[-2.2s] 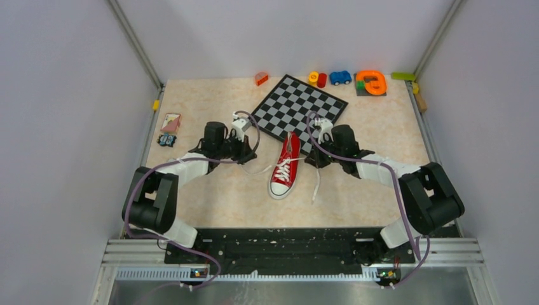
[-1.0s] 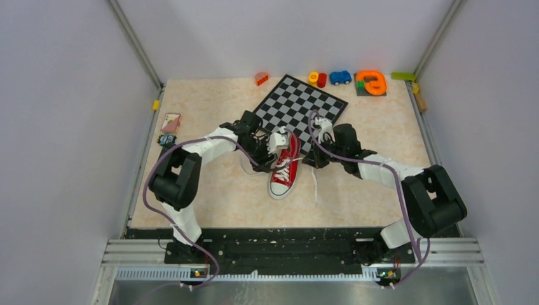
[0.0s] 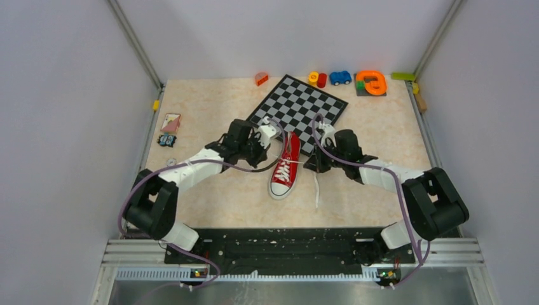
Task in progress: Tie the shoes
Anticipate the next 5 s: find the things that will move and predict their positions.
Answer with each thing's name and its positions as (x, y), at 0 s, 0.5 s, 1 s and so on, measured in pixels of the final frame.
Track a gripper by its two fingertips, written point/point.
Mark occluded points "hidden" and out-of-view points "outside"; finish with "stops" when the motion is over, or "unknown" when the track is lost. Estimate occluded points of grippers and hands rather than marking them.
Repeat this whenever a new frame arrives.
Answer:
robot's left gripper: (266, 158)/(266, 158) (265, 160)/(265, 160) (267, 155)/(267, 155) (267, 154)/(267, 154) (268, 152)/(268, 152) (268, 151)/(269, 151) (266, 150)/(266, 150) stops
robot's right gripper: (305, 165)/(305, 165) (307, 167)/(307, 167) (289, 157)/(295, 152) (273, 155)/(280, 146) (279, 146)/(294, 141) (280, 147)/(288, 146) (281, 140)/(281, 140) (272, 136)/(281, 132) (263, 157)/(276, 142) (255, 161)/(268, 146) (257, 154)/(261, 149)

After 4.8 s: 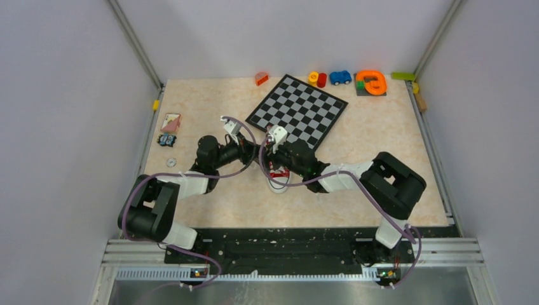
robot's left gripper: (265, 147)/(265, 147) (258, 142)/(264, 147) (255, 147)/(264, 154) (258, 150)/(267, 158) (268, 151)/(271, 154) (262, 149)/(273, 156) (226, 148)/(244, 146) (243, 160)/(264, 164) (257, 154)/(273, 158) (262, 150)/(272, 152) (264, 148)/(273, 151)
robot's right gripper: (254, 158)/(265, 147) (260, 150)/(260, 150) (262, 149)/(262, 149) (263, 146)/(263, 146) stops

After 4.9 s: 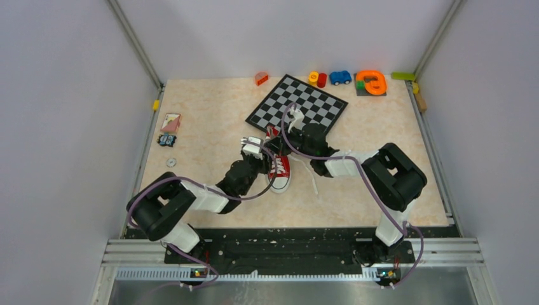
robot's right gripper: (265, 144)/(265, 144) (265, 144)/(265, 144) (264, 144)/(267, 143) (270, 138)/(279, 135) (297, 158)/(309, 155) (295, 167)/(305, 161) (298, 161)/(298, 161) (315, 153)/(315, 153) (302, 150)/(302, 150) (284, 137)/(284, 137) (275, 138)/(275, 138)

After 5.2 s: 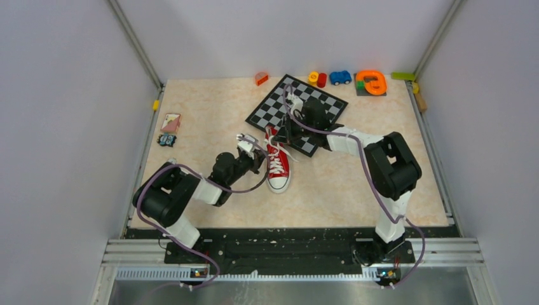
robot's right gripper: (273, 140)/(273, 140) (272, 141)/(274, 140) (272, 143)/(277, 141) (272, 147)/(278, 145) (273, 149)/(275, 148) (277, 147)/(277, 147) (289, 152)/(289, 152) (284, 153)/(284, 153) (280, 148)/(280, 148) (277, 146)/(278, 146) (277, 141)/(279, 141)

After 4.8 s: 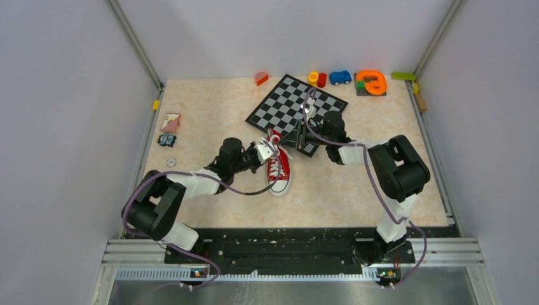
robot's left gripper: (270, 155)/(270, 155) (270, 155)/(270, 155) (270, 154)/(270, 154) (270, 154)/(270, 154) (270, 155)/(270, 155) (271, 154)/(271, 154) (271, 154)/(271, 154) (270, 154)/(271, 155) (262, 145)/(268, 154) (263, 135)/(268, 138) (271, 137)/(274, 139)
robot's right gripper: (277, 142)/(278, 142) (276, 143)/(279, 142) (275, 147)/(279, 146) (274, 146)/(278, 145) (273, 146)/(276, 146) (272, 148)/(274, 148) (271, 146)/(272, 146) (272, 147)/(272, 147) stops

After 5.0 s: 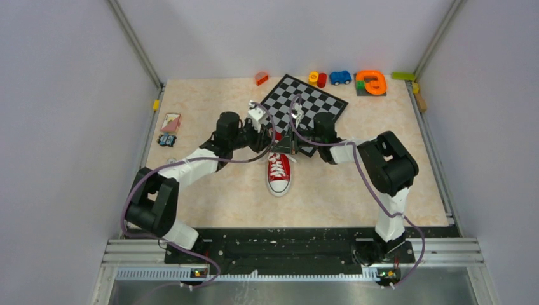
robot's left gripper: (272, 138)/(274, 140) (273, 141)/(273, 142) (272, 143)/(272, 143) (271, 144)/(271, 144) (270, 144)/(270, 144) (270, 151)/(270, 151) (271, 154)/(271, 154) (270, 157)/(270, 157) (274, 159)/(274, 159) (272, 156)/(275, 156) (259, 147)/(267, 149)

